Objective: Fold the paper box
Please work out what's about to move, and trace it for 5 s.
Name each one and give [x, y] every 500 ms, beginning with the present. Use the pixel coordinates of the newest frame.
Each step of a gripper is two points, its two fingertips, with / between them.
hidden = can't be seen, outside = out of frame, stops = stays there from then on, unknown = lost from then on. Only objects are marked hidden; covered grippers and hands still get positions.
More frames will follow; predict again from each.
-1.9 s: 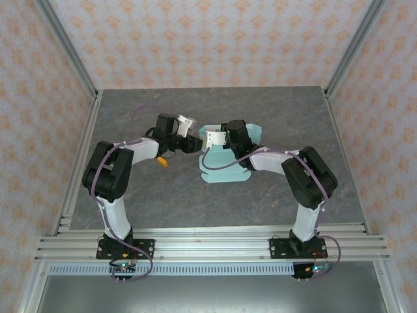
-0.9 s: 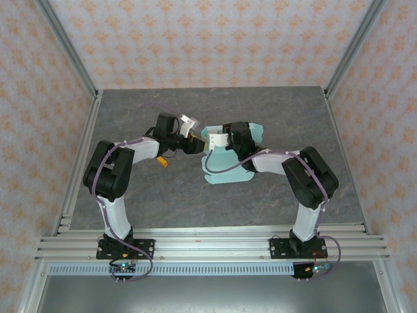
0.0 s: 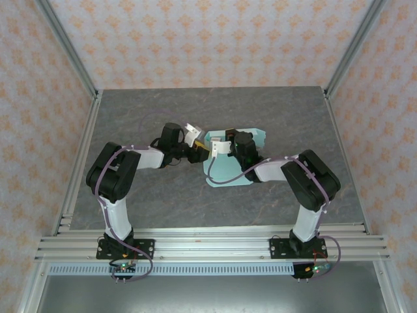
robot's left gripper: [205, 148]/[211, 153] [205, 146]/[211, 151] [206, 147]/[212, 153] [207, 146]/[212, 151] [196, 146]/[204, 152] [187, 139]/[194, 141] [201, 144]/[207, 148] [206, 145]/[211, 149] [208, 144]/[214, 149] stops

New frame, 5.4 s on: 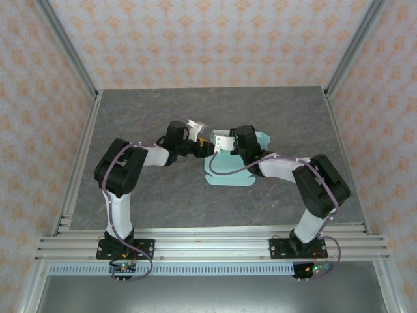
mint green paper box: [234, 156] [234, 157] [233, 157] [232, 158] [230, 159] [230, 159] [229, 159] [229, 159] [228, 159] [226, 160] [224, 161]

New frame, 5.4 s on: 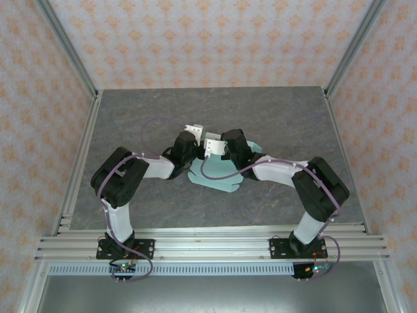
mint green paper box: [222, 162] [222, 163] [220, 164] [220, 163] [219, 163] [214, 162] [207, 158] [205, 153] stops
robot's left gripper: [204, 141]/[207, 142] [203, 142]/[207, 142] [198, 143]/[207, 144] [196, 143]/[206, 145] [202, 145]/[204, 145] [201, 144]/[202, 145] [190, 143]/[191, 144] [187, 138]/[188, 138] stops
robot's right gripper: [222, 137]/[222, 137] [221, 137]/[221, 137] [222, 139]/[222, 139] [221, 137]/[221, 137] [220, 138]/[220, 138] [219, 138]/[219, 138] [219, 139]/[224, 130] [222, 126]/[237, 120] [212, 127]/[226, 125] [213, 134]/[227, 135] [210, 128]/[222, 134]

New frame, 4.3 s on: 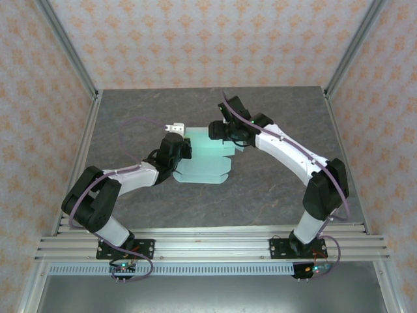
robot's right gripper: [213, 131]/[227, 131] [212, 132]/[224, 135] [211, 127]/[218, 131] [213, 124]/[223, 129] [229, 146]/[242, 150] [222, 149]/[235, 154] [220, 145]/[230, 149] [217, 145]/[224, 147] [214, 148]/[220, 148] [225, 146]/[235, 143] [256, 127]/[265, 127]

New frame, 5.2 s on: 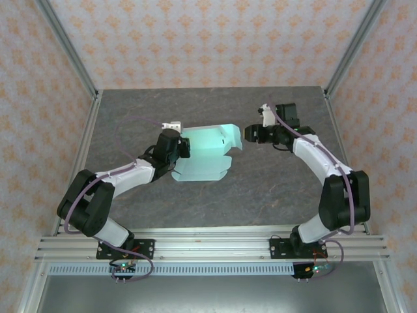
robot's right gripper: [245, 133]/[253, 133] [232, 140]/[238, 138] [225, 142]/[231, 140] [220, 143]/[227, 140] [217, 141]/[224, 137] [219, 137]/[225, 135] [223, 131]/[226, 130] [228, 128]/[229, 128] [227, 126]/[231, 125] [222, 132]/[233, 129] [215, 135]/[228, 132]

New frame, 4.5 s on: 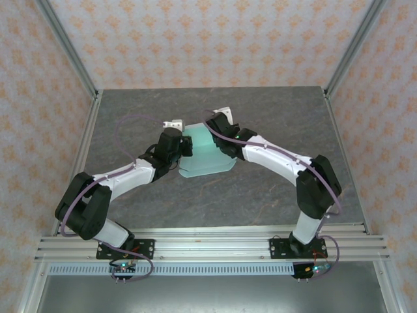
robot's right gripper: [222, 132]/[233, 129] [215, 135]/[229, 132] [216, 140]/[235, 134] [240, 139]/[253, 135] [229, 145]/[236, 143] [223, 140]/[229, 138] [222, 135]/[227, 133] [225, 129]/[227, 128] [228, 127]/[229, 127] [226, 127]/[230, 127] [225, 129]/[234, 127]

